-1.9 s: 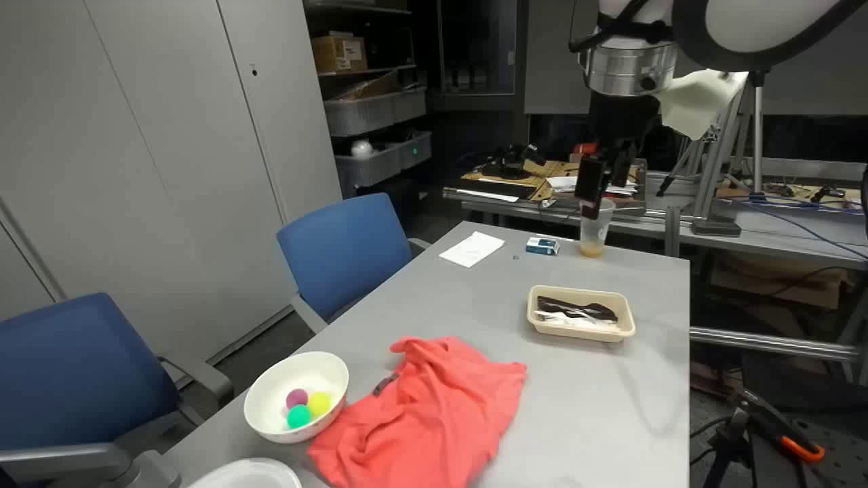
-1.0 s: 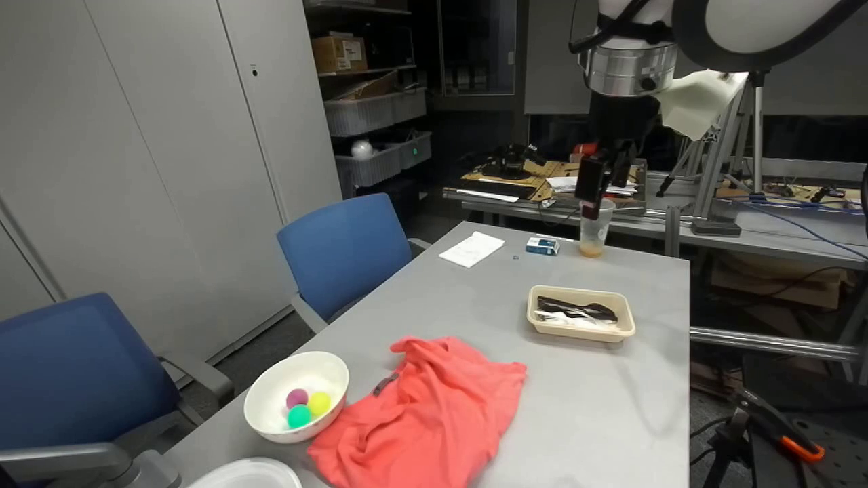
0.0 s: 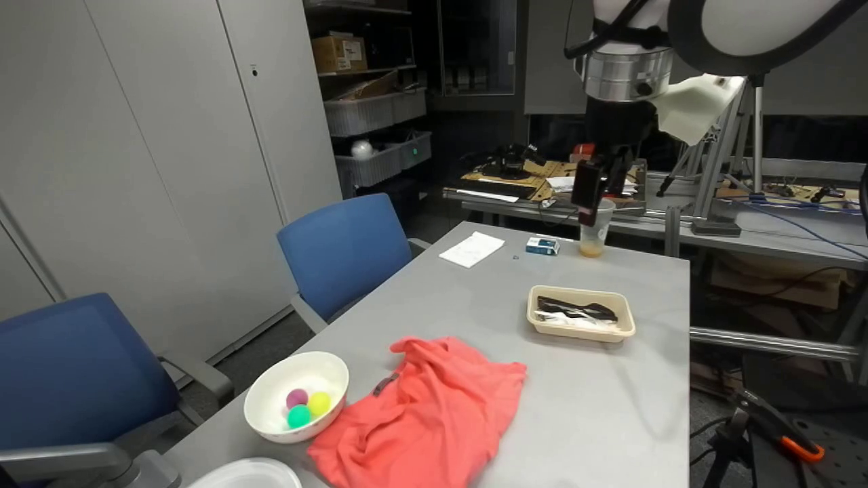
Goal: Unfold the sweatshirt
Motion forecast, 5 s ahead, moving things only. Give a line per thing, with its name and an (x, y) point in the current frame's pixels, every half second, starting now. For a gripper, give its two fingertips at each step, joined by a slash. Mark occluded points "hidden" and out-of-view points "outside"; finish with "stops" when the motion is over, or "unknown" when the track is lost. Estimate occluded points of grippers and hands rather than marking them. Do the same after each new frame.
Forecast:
robot gripper: (586, 224)/(614, 192) (527, 262)/(559, 230) (494, 277)/(528, 245) (476, 305)/(514, 273) (457, 340)/(496, 307) (424, 345)/(463, 314) (423, 347)/(462, 316) (419, 361)/(457, 331) (403, 355)/(435, 334) (407, 351)/(416, 345) (408, 331)/(415, 327)

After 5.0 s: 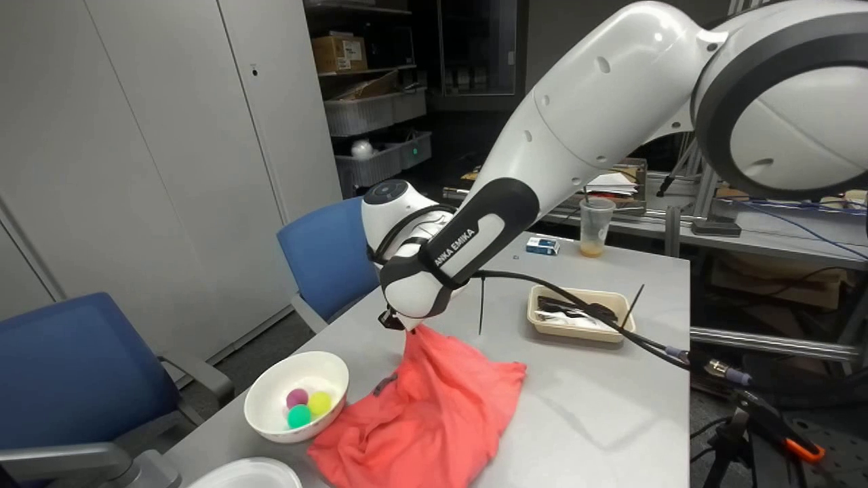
coral red sweatshirt: (425, 415) (427, 406) (435, 409) (474, 415) (503, 434) stops
robot gripper: (408, 331)/(415, 327) (436, 290)/(443, 286) (498, 304)/(505, 298) (616, 348)/(621, 338) (697, 406)/(695, 363) (639, 371)/(651, 322) (536, 373)/(563, 328) (515, 380)/(541, 337) (480, 433)/(495, 381) (487, 441)/(492, 389) (487, 445)/(488, 396)

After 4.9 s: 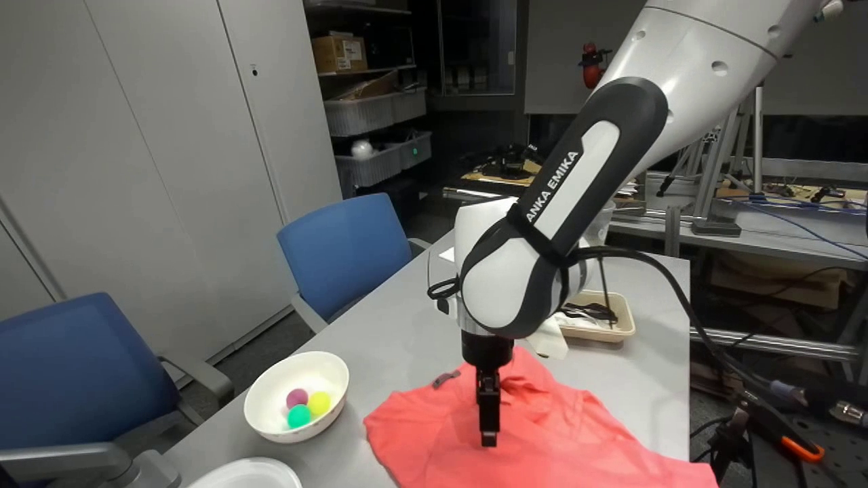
coral red sweatshirt: (507, 436) (507, 436) (507, 436) (507, 436) (507, 436) (507, 434) (514, 434) (532, 438) (539, 441) stops
robot gripper: (488, 445)/(490, 396) (476, 445)/(477, 398) (462, 442)/(467, 399) (457, 439)/(462, 405) (455, 429)/(457, 418) (429, 411)/(431, 404) (441, 441)/(442, 433) (487, 480)/(489, 478) (532, 487)/(528, 487) (541, 487)/(532, 487) (526, 487)/(516, 484)

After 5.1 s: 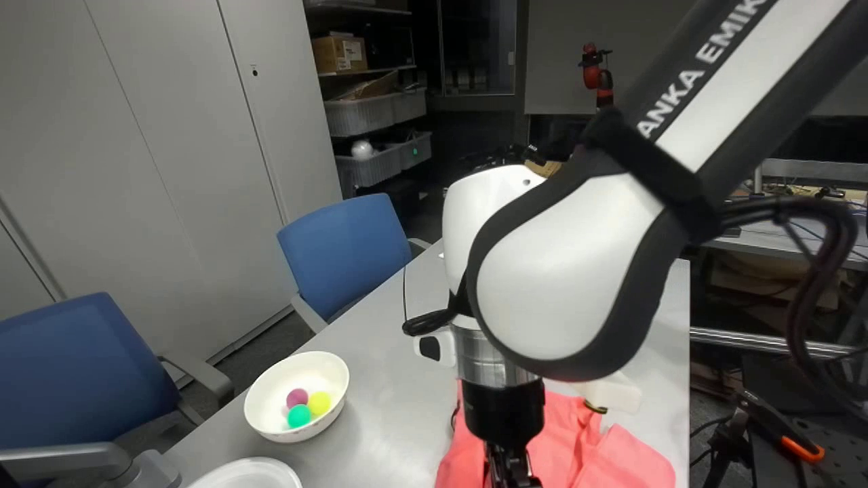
coral red sweatshirt: (540, 442) (540, 442) (540, 442) (540, 442) (535, 443) (528, 444) (522, 444) stops
robot gripper: (519, 487)/(510, 483) (479, 487)/(479, 487) (490, 487)/(488, 485) (486, 487)/(485, 487) (457, 487)/(461, 485) (416, 487)/(427, 481) (374, 487)/(393, 476) (371, 487)/(394, 468) (373, 487)/(402, 458) (408, 487)/(434, 484) (449, 487)/(470, 487)

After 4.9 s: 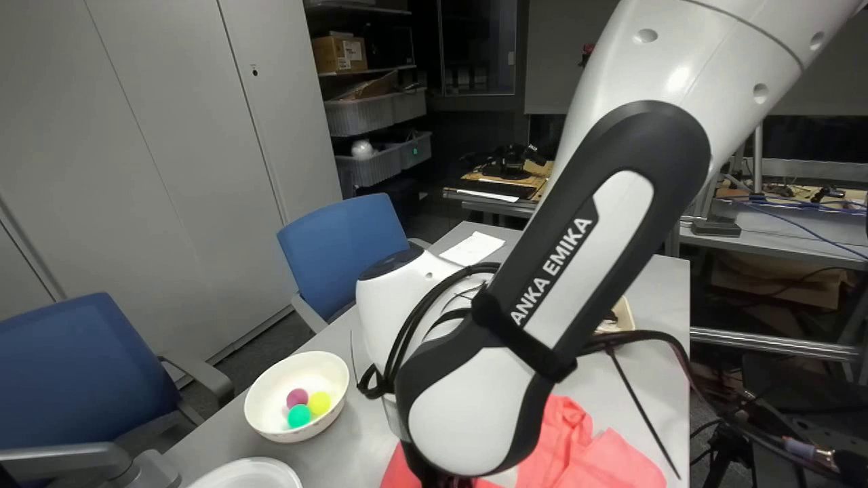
robot gripper: (437, 487)/(460, 487) (483, 487)/(497, 487) (498, 487)/(510, 487) (501, 487)/(509, 487) (496, 487)/(500, 487) (532, 487)/(535, 487) (583, 487)/(587, 487) (634, 487)/(638, 487) (623, 487)/(627, 487) (597, 487)/(600, 487) (571, 487)/(574, 487)

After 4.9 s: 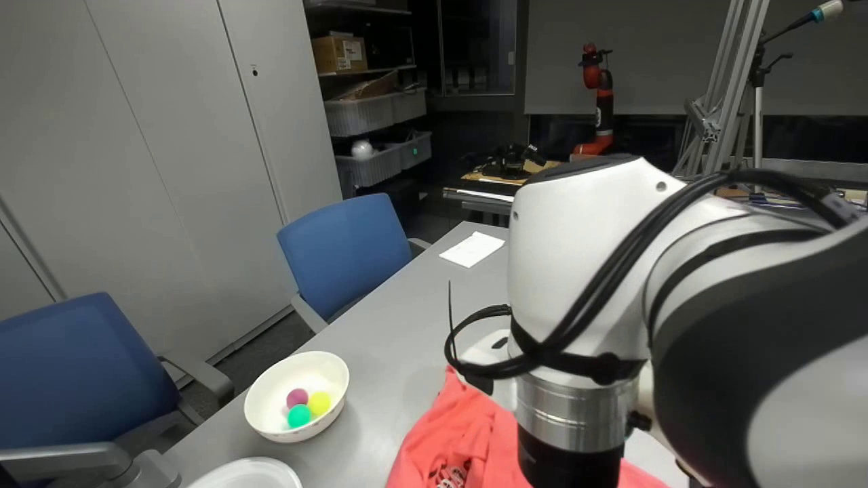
robot gripper: (574, 487)/(576, 487) (551, 487)/(557, 487) (528, 487)/(538, 487) (501, 487)/(519, 456) (489, 480)/(514, 443) (477, 478)/(507, 439) (468, 481)/(495, 450) (475, 480)/(493, 459) (496, 484)/(509, 471) (517, 487)/(524, 483) (529, 487)/(536, 486)

